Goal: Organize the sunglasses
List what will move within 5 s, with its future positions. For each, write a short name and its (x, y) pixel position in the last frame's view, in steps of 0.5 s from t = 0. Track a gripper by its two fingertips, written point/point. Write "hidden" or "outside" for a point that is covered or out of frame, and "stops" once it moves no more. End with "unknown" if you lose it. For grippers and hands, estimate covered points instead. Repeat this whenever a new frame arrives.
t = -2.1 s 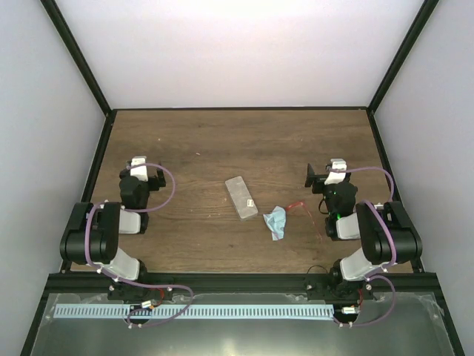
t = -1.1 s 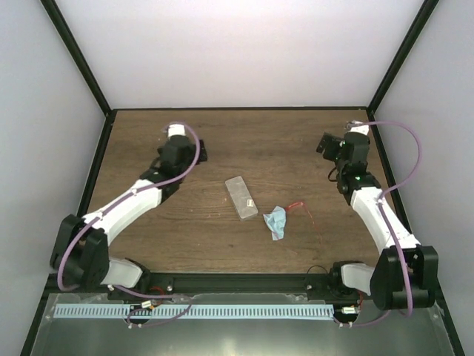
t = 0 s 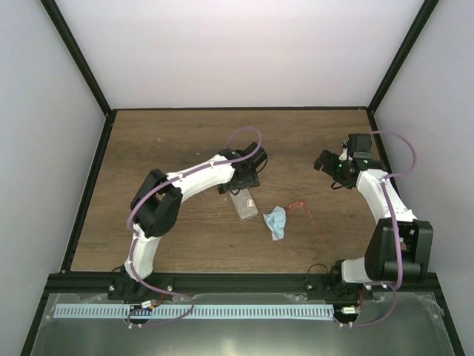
grey glasses case with green lining: (241, 198) (241, 197) (241, 196) (241, 195) (241, 195) (241, 195) (242, 195) (244, 187) (246, 171) (241, 171) (242, 170)
robot's left gripper: (225, 187)/(249, 182) (232, 197)/(248, 193) (229, 191)/(250, 188) (193, 195)/(218, 185) (177, 206)/(200, 192) (178, 206)/(201, 193) (178, 208)/(201, 195) (187, 205)/(209, 192) (216, 187)/(233, 176) (223, 182)/(238, 172) (223, 182)/(238, 172)
robot's right gripper: (316, 162)/(338, 176) (313, 163)/(335, 177) (299, 167)/(322, 178) (253, 171)/(278, 174) (230, 188)/(254, 183) (230, 192)/(253, 187) (233, 193)/(249, 189) (231, 191)/(247, 188) (240, 164)/(254, 167) (235, 165)/(246, 168) (239, 162)/(249, 166)

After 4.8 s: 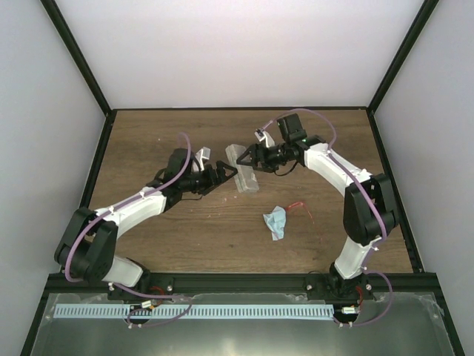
grey glasses case with green lining: (242, 169) (243, 171) (241, 177) (237, 185) (237, 188) (237, 187) (238, 181) (230, 176) (224, 170) stops
robot's left gripper: (223, 182)/(238, 172) (222, 186)/(237, 176) (215, 186)/(234, 178) (200, 193)/(223, 186) (198, 190)/(220, 187) (206, 172)/(222, 176) (216, 173)/(219, 175) (205, 183)/(205, 183) (202, 180)/(203, 180) (190, 184)/(206, 181) (194, 170)/(215, 166)
robot's right gripper: (238, 162)/(248, 166) (240, 161)/(250, 166) (238, 164)/(246, 169) (235, 177)/(244, 184) (235, 178)/(248, 186) (239, 163)/(255, 168) (247, 160)/(262, 166) (247, 161)/(262, 168) (248, 165)/(264, 173) (263, 167)/(283, 173) (277, 204)/(293, 210)

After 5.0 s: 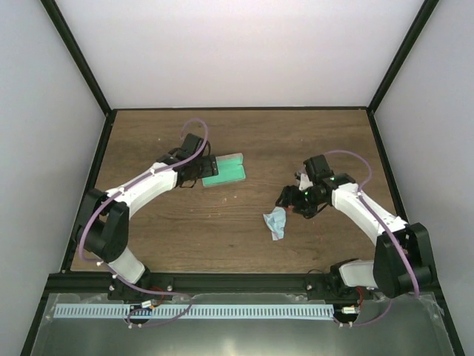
light blue cleaning cloth: (276, 222) (276, 222) (276, 222) (245, 211) (229, 219) (228, 222) (228, 222) (228, 222) (228, 222) (229, 222) (223, 219)
robot's left gripper: (194, 170)/(215, 166) (194, 168)/(215, 165) (192, 169)/(214, 166) (175, 164)/(196, 157) (164, 168)/(185, 160) (163, 176)/(184, 168) (163, 177)/(184, 168) (158, 184)/(178, 175) (157, 187)/(178, 178) stops
robot's right gripper: (277, 204)/(293, 210) (277, 216)/(285, 220) (281, 214)/(281, 214) (250, 197)/(250, 197) (227, 214)/(227, 214) (225, 211)/(236, 211) (220, 198)/(232, 195) (217, 222)/(228, 215) (220, 218)/(228, 212) (226, 214)/(226, 214) (218, 205)/(218, 205)

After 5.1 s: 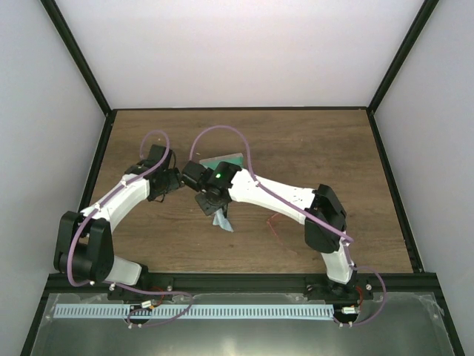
light blue cleaning cloth: (222, 219) (210, 214) (236, 220) stops
robot's right gripper: (214, 202)/(214, 202) (220, 198)/(220, 198) (238, 221)/(250, 216) (230, 211)/(238, 208) (221, 228)/(227, 224) (223, 227)/(229, 223) (227, 224)/(227, 224) (225, 223)/(225, 223) (223, 226)/(228, 223) (228, 227)/(228, 227) (228, 220)/(228, 220)

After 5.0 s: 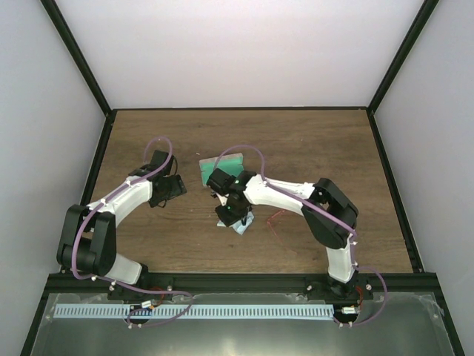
light blue cleaning cloth: (236, 220) (236, 215) (239, 207) (240, 206) (240, 206) (244, 200) (244, 200) (244, 200) (230, 208) (221, 211) (220, 211)
robot's left gripper: (160, 198)/(181, 189) (160, 198)/(181, 189) (161, 198)/(182, 189) (211, 194)/(221, 193) (225, 201)/(234, 201) (225, 201)/(235, 200) (230, 196)/(239, 195) (245, 191)/(254, 191) (219, 206)/(230, 205) (208, 200)/(224, 198) (198, 193)/(213, 189)
robot's right gripper: (229, 220)/(229, 220) (239, 202)/(239, 202) (239, 188)/(246, 185) (246, 199)/(246, 199) (243, 203)/(243, 203) (255, 188)/(255, 188) (255, 182)/(257, 182) (261, 185)/(262, 185) (262, 197)/(264, 197) (244, 199)/(247, 199) (233, 211)/(234, 211)

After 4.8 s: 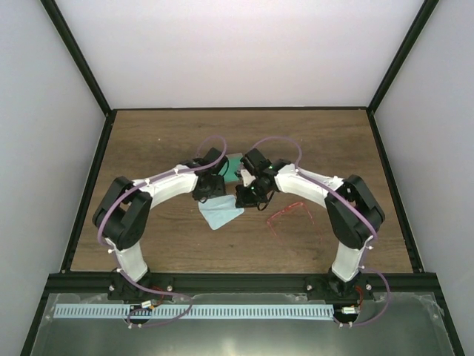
light blue cleaning cloth: (220, 211) (220, 211) (220, 211) (219, 218) (219, 220) (220, 220) (225, 214) (230, 209) (231, 209) (235, 213) (239, 216)
robot's left gripper: (205, 193)/(221, 191) (183, 188)/(198, 182) (178, 194)/(196, 186) (166, 190)/(186, 179) (168, 196)/(188, 185) (168, 200)/(188, 188) (168, 199)/(188, 188) (171, 198)/(191, 187) (173, 198)/(193, 187) (173, 198)/(193, 188) (177, 195)/(196, 187)
robot's right gripper: (236, 207)/(238, 206) (225, 221)/(226, 221) (224, 221)/(224, 221) (218, 236)/(219, 235) (225, 196)/(227, 196) (228, 204)/(229, 204) (238, 196)/(239, 196) (244, 195)/(246, 195) (241, 220)/(243, 219) (244, 224)/(246, 224) (244, 223)/(250, 221)

